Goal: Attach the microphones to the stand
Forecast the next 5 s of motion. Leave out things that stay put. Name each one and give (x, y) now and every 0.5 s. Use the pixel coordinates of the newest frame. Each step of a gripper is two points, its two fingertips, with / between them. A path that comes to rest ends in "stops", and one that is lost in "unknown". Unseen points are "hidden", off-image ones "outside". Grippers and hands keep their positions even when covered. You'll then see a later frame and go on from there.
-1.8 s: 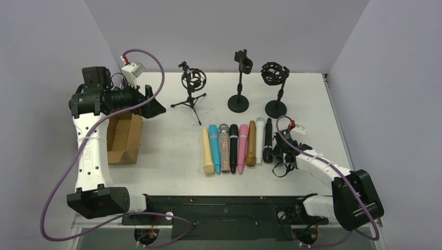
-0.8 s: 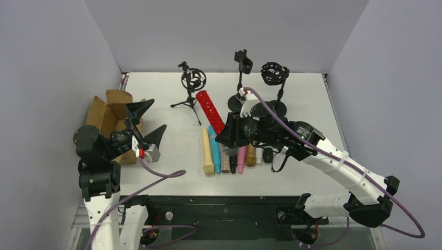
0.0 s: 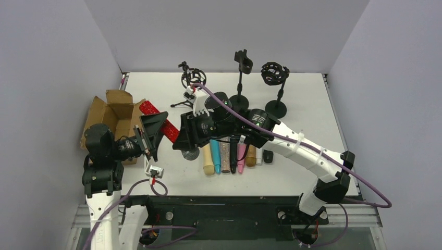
red glitter microphone: (170, 131) (164, 125) (159, 101) (161, 97) (164, 100) (181, 75) (194, 53) (195, 52) (195, 52) (197, 55) (197, 56)
robot's left gripper: (168, 113)/(168, 125) (163, 109)/(164, 113) (161, 98)/(166, 105) (173, 103)/(176, 107) (175, 108)/(178, 114) (162, 91)/(176, 100) (145, 94)/(162, 96) (139, 97)/(156, 98) (138, 102)/(155, 102) stops
robot's right gripper: (174, 148)/(179, 146) (166, 142)/(172, 139) (198, 89)/(211, 81) (161, 109)/(171, 97) (156, 101)/(159, 96) (173, 75)/(178, 71) (187, 48)/(193, 45) (187, 47)/(193, 44) (188, 48)/(195, 46) (191, 52)/(198, 49) (191, 51)/(197, 49)

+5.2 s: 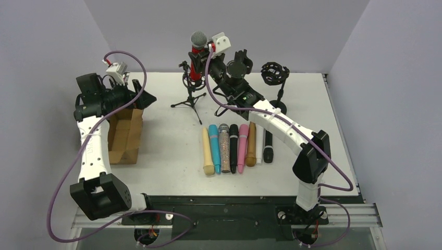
red glitter microphone: (197, 56) (195, 57) (195, 66) (199, 74) (199, 76) (199, 76) (200, 75) (202, 73) (203, 67) (203, 59) (203, 58)
black tripod stand with shock mount: (191, 91) (191, 91) (192, 91) (196, 90) (197, 90) (198, 89) (199, 88) (200, 86) (201, 81) (201, 73) (201, 73)
robot's left gripper: (142, 96)/(156, 98) (156, 93)/(171, 97) (163, 93)/(177, 97) (166, 92)/(181, 96) (175, 94)/(188, 99) (185, 82)/(194, 89) (195, 82)/(197, 84) (197, 78)/(201, 85) (201, 73)/(203, 75) (196, 61)/(203, 68) (177, 77)/(187, 83)
robot's right gripper: (191, 52)/(197, 49) (190, 53)/(196, 50) (190, 63)/(197, 60) (193, 71)/(199, 69) (189, 77)/(205, 70) (213, 77)/(228, 72) (240, 80)/(248, 79) (243, 78)/(250, 78) (248, 78)/(252, 78) (247, 69)/(257, 70) (240, 39)/(258, 38)

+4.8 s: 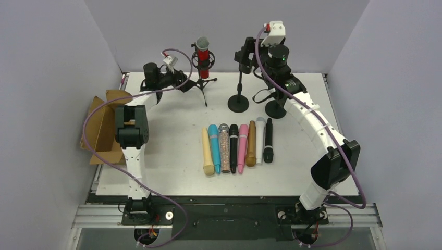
black round-base stand with clip: (240, 82) (240, 82) (240, 82) (239, 83) (232, 95) (218, 108) (188, 122) (177, 129) (182, 135) stops
robot's left gripper: (187, 75)/(196, 82) (169, 78)/(182, 84) (164, 87)/(178, 93) (161, 88)/(176, 93) (155, 87)/(170, 90) (147, 89)/(161, 89) (138, 92)/(152, 91) (138, 94)/(151, 93) (142, 93)/(153, 97) (149, 96)/(155, 105) (146, 94)/(154, 103)
robot's right gripper: (243, 47)/(260, 47) (235, 54)/(253, 52) (240, 61)/(247, 61) (240, 58)/(247, 58) (233, 53)/(241, 51) (204, 84)/(212, 79) (174, 96)/(181, 91) (166, 109)/(171, 104) (177, 115)/(181, 108) (183, 121)/(190, 109) (230, 113)/(242, 110)

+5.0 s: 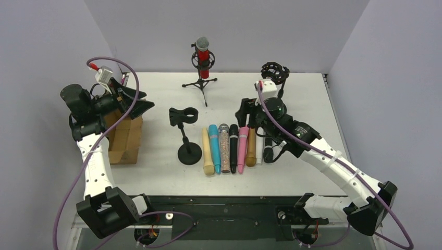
gold microphone: (251, 144) (251, 144) (251, 144) (251, 144) (249, 134) (231, 101) (194, 101) (165, 116) (163, 123) (163, 122) (151, 88)
black microphone with white band: (268, 141) (268, 141) (268, 141) (273, 141) (278, 142) (284, 142) (288, 142) stops
robot's left gripper: (146, 94)/(153, 102) (145, 99)/(152, 105) (141, 101)/(150, 105) (139, 98)/(149, 103) (139, 91)/(148, 98) (144, 75)/(159, 98) (143, 90)/(155, 108) (153, 100)/(155, 110) (152, 99)/(154, 105) (152, 101)/(153, 105) (146, 83)/(151, 89)
robot's right gripper: (236, 115)/(248, 113) (257, 138)/(265, 139) (251, 141)/(257, 141) (248, 148)/(254, 148) (245, 150)/(251, 150) (230, 104)/(235, 104) (188, 108)/(191, 107) (165, 127)/(168, 126) (166, 132)/(168, 131) (161, 125)/(168, 122) (207, 70)/(211, 65)

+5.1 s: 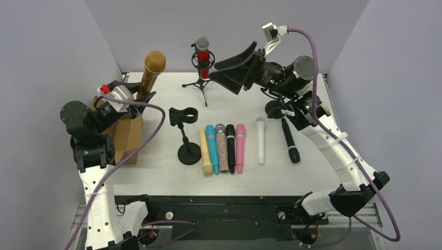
gold microphone: (148, 81) (165, 90) (171, 102) (176, 102) (197, 83) (195, 82) (192, 85) (190, 90) (190, 101) (190, 105) (190, 106)
robot's left gripper: (150, 84)/(155, 90) (175, 107)/(177, 112) (180, 119)/(181, 125) (182, 113)/(185, 133) (169, 101)/(176, 118) (174, 107)/(179, 128) (177, 106)/(182, 127) (178, 105)/(182, 123) (180, 113)/(181, 118) (179, 112)/(182, 120) (175, 104)/(183, 123)
robot's right gripper: (209, 75)/(212, 67) (178, 108)/(178, 94) (168, 114)/(167, 100) (167, 106)/(168, 101) (192, 79)/(196, 75) (185, 82)/(189, 79) (183, 86)/(187, 83) (180, 92)/(184, 88) (182, 101)/(186, 97) (181, 106)/(185, 103) (179, 116)/(189, 104)

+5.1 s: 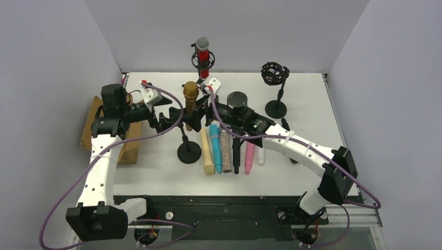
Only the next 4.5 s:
black round-base stand with clip: (185, 135) (185, 135) (185, 135) (183, 135) (196, 115) (212, 90) (226, 73) (233, 72) stops
gold microphone: (190, 106) (190, 106) (190, 106) (187, 104) (203, 85) (223, 62) (239, 47) (243, 45) stops
robot's left gripper: (173, 103)/(181, 122) (170, 103)/(179, 122) (166, 101)/(177, 120) (156, 99)/(171, 116) (147, 93)/(165, 109) (134, 89)/(155, 100) (131, 91)/(152, 99) (134, 95)/(155, 103) (137, 96)/(157, 103) (139, 98)/(158, 104)
robot's right gripper: (182, 118)/(192, 105) (195, 123)/(198, 107) (187, 125)/(189, 110) (179, 118)/(180, 111) (174, 109)/(178, 103) (193, 72)/(199, 67) (234, 47)/(242, 45) (233, 51)/(240, 50) (233, 47)/(241, 46) (230, 50)/(243, 49)

